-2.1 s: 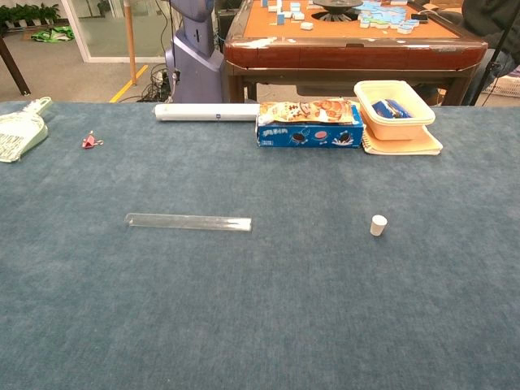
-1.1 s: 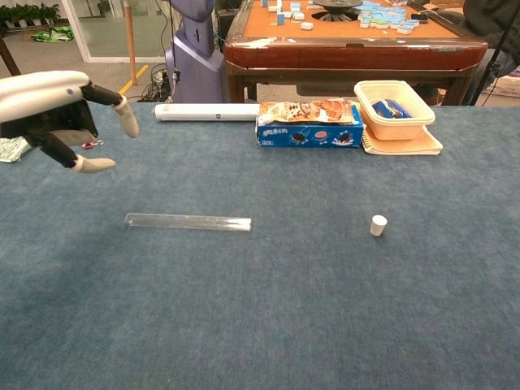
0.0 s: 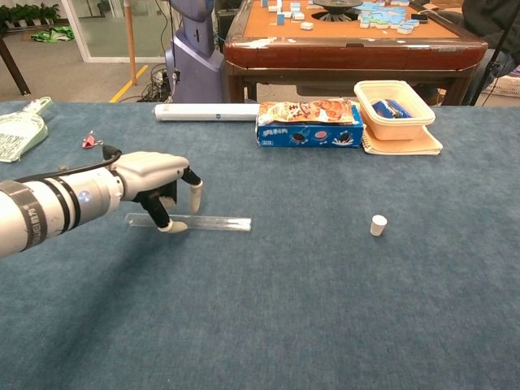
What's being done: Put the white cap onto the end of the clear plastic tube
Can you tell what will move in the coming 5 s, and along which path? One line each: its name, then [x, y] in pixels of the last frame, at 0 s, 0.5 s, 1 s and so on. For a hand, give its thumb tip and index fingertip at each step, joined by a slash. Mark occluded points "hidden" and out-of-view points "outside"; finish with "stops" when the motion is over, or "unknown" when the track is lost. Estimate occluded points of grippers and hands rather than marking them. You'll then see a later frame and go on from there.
clear plastic tube: [188, 222] [188, 222] [188, 222] [187, 213] [176, 193] [160, 181] [149, 182] [146, 185] [145, 187] [142, 187] [141, 178]
white cap: [378, 225] [378, 225] [378, 225] [378, 225] [378, 225] [378, 225] [378, 225] [378, 225] [378, 225] [378, 225] [372, 212]
left robot hand: [187, 227]/[194, 213] [187, 231]/[192, 218] [185, 232]/[185, 220] [183, 222]/[183, 211] [169, 204]/[171, 194] [151, 194]/[154, 184] [138, 197]/[142, 185] [136, 201]/[139, 189] [135, 202]/[138, 191] [132, 203]/[135, 192] [132, 192]/[136, 182]
right robot hand: outside outside outside outside outside [464, 182]/[452, 162] [420, 214]/[409, 198] [396, 223]/[385, 207] [383, 227]/[371, 210] [380, 230]/[369, 216] [374, 215]/[366, 205]

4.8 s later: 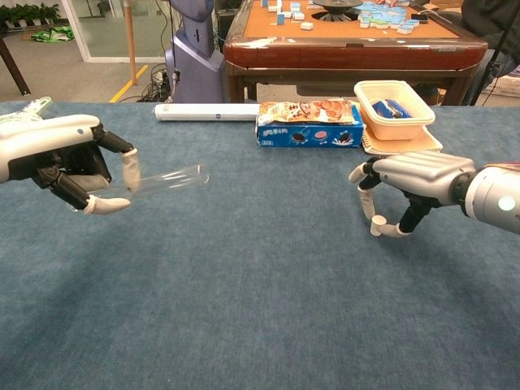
clear plastic tube: [140, 188] [143, 163] [188, 145] [210, 139] [221, 135] [227, 132] [229, 128] [229, 126] [230, 126] [230, 128] [227, 129]
white cap: [378, 225] [364, 193] [340, 71] [326, 53] [311, 61] [301, 65] [296, 68] [293, 72] [295, 75] [299, 81] [293, 82]
left robot hand: [130, 203]/[133, 193] [136, 176]/[139, 166] [182, 162]/[183, 152] [203, 157]/[203, 148] [214, 154]/[213, 146] [220, 151]/[219, 144] [221, 148]/[220, 141] [222, 146]/[220, 139] [224, 145]/[223, 138] [224, 146]/[223, 138] [219, 148]/[219, 140]
right robot hand: [379, 229]/[371, 219] [365, 195]/[359, 185] [345, 74]/[338, 59] [331, 56]/[323, 39] [316, 64]/[308, 48] [307, 70]/[300, 54] [300, 73]/[294, 58] [297, 77]/[291, 62] [295, 81]/[289, 68] [294, 89]/[287, 72] [293, 114]/[260, 56]

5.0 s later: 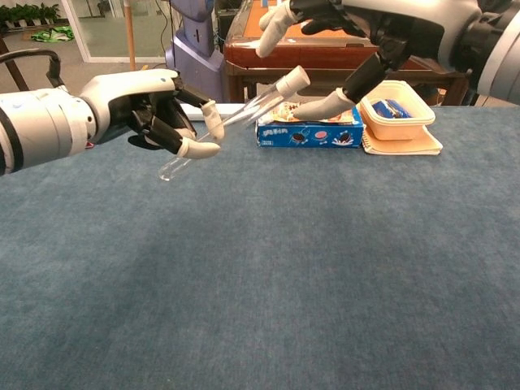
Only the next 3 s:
clear plastic tube: [227, 129] [195, 175] [180, 214] stops
white cap: [293, 82] [261, 157] [243, 216] [241, 210] stops
left robot hand: [219, 148]/[219, 140] [187, 187]/[188, 178] [175, 222]/[176, 211] [163, 213]/[176, 192] [115, 172]/[128, 145] outside outside
right robot hand: [293, 114]/[260, 56] [347, 77]/[327, 0] [395, 75]/[379, 0] [423, 74]/[408, 4] [492, 80]/[462, 22] outside outside

